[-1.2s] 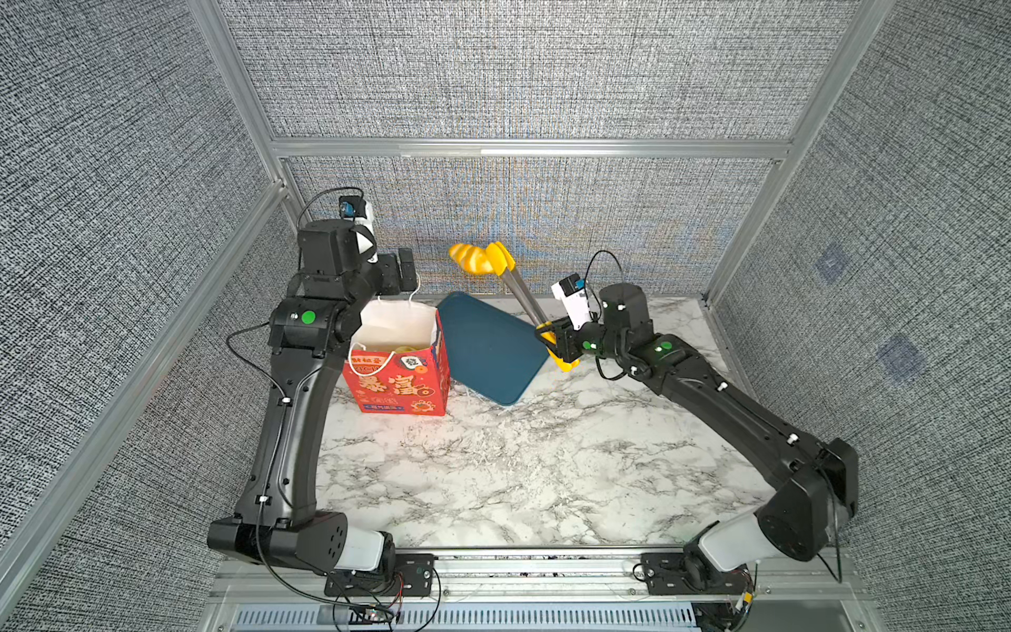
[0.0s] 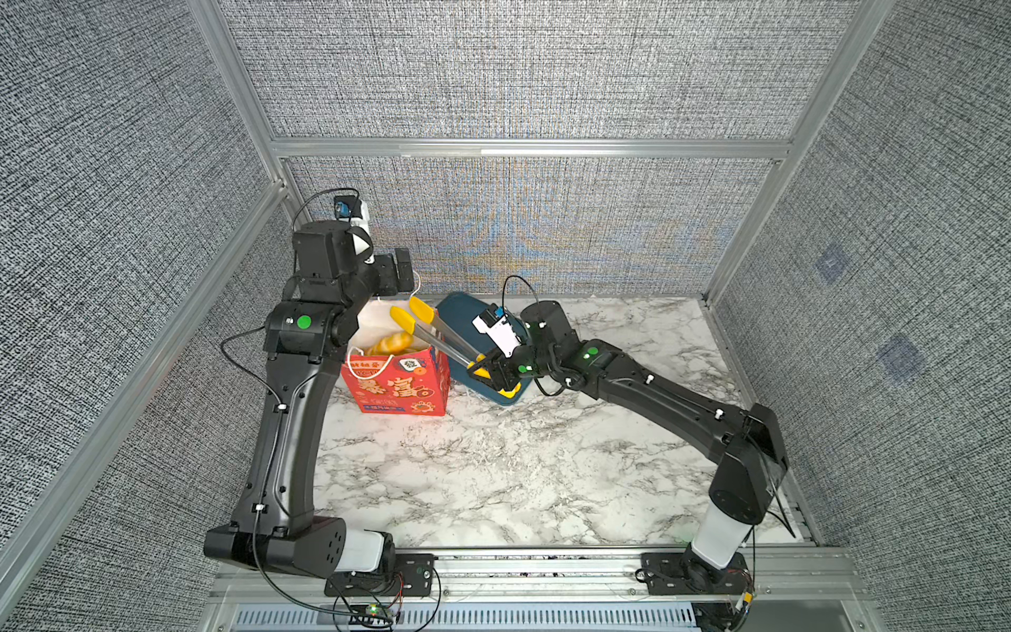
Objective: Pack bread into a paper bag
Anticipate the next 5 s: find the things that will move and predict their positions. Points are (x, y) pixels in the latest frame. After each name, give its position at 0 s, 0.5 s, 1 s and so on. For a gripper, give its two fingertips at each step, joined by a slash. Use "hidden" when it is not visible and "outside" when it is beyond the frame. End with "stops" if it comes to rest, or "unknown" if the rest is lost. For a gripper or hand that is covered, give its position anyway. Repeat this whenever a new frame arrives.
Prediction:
yellow-tipped metal tongs: (455, 348) (518, 358) (573, 367) stops
red paper bag: (393, 357) (393, 357) (393, 357) (393, 357) (393, 357) (393, 357) (397, 342) (399, 335) stops
robot's left gripper: (353, 255)/(407, 254) (349, 278)/(402, 277) (352, 361)/(401, 354) (383, 378)/(433, 379) (361, 404)/(406, 398) (352, 406)/(396, 396) (362, 390)/(403, 384) (364, 386)/(405, 380) (365, 382)/(406, 376) stops
robot's right gripper: (468, 372)/(480, 360) (495, 350)/(515, 336) (575, 339)/(609, 337) (593, 361)/(625, 367) (614, 362)/(646, 371) (621, 362)/(653, 372) (624, 365)/(656, 375) (629, 369)/(661, 378) (655, 371)/(691, 382) (654, 384)/(692, 389) (646, 379)/(685, 381)

